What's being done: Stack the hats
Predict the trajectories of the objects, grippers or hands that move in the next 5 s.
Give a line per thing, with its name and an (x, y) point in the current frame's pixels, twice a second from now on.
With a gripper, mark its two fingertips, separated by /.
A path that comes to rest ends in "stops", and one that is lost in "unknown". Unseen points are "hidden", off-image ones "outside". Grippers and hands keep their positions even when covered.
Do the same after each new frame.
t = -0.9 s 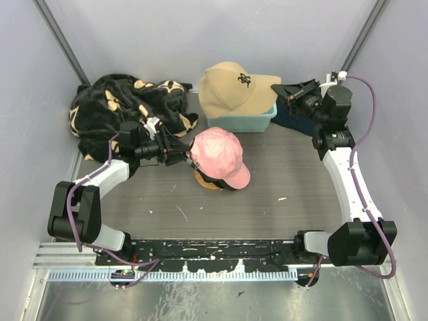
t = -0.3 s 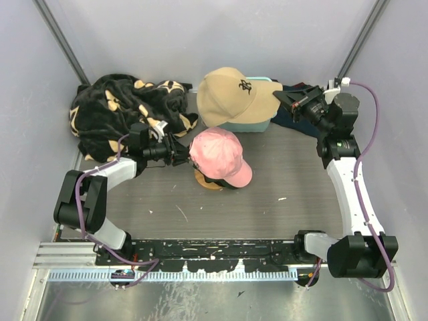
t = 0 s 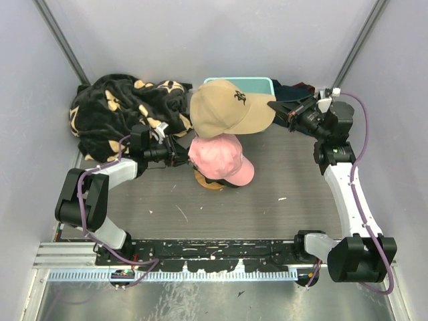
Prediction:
tan baseball cap: (229, 109) (213, 137) (213, 142) (219, 149) (222, 155) stops
robot's left gripper: (195, 158)/(196, 156) (195, 163)/(196, 162) (196, 163)/(196, 162) (196, 163)/(196, 162) (196, 163)/(196, 163) (196, 164)/(197, 164) (197, 164)/(197, 164) (195, 165)/(197, 159) (193, 155)/(193, 149) (178, 148)/(177, 142) (158, 133)/(163, 126)
robot's right gripper: (270, 103)/(269, 104) (252, 128)/(252, 129) (249, 135)/(249, 136) (256, 142)/(256, 143) (258, 155)/(258, 156) (258, 158)/(258, 159) (260, 163)/(265, 170) (266, 161)/(273, 167) (266, 159)/(273, 165) (267, 152)/(274, 158) (274, 139)/(287, 144)

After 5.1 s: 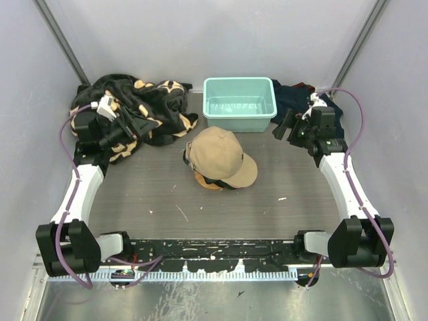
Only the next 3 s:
robot's left gripper: (148, 130)/(157, 123) (121, 144)/(137, 137) (125, 164)/(141, 159) (132, 150)/(150, 151) stops
robot's right gripper: (274, 132)/(294, 138) (277, 137)/(301, 142) (274, 143)/(297, 148) (278, 141)/(302, 146) (279, 163)/(300, 164) (275, 154)/(297, 153) (278, 154)/(299, 155)

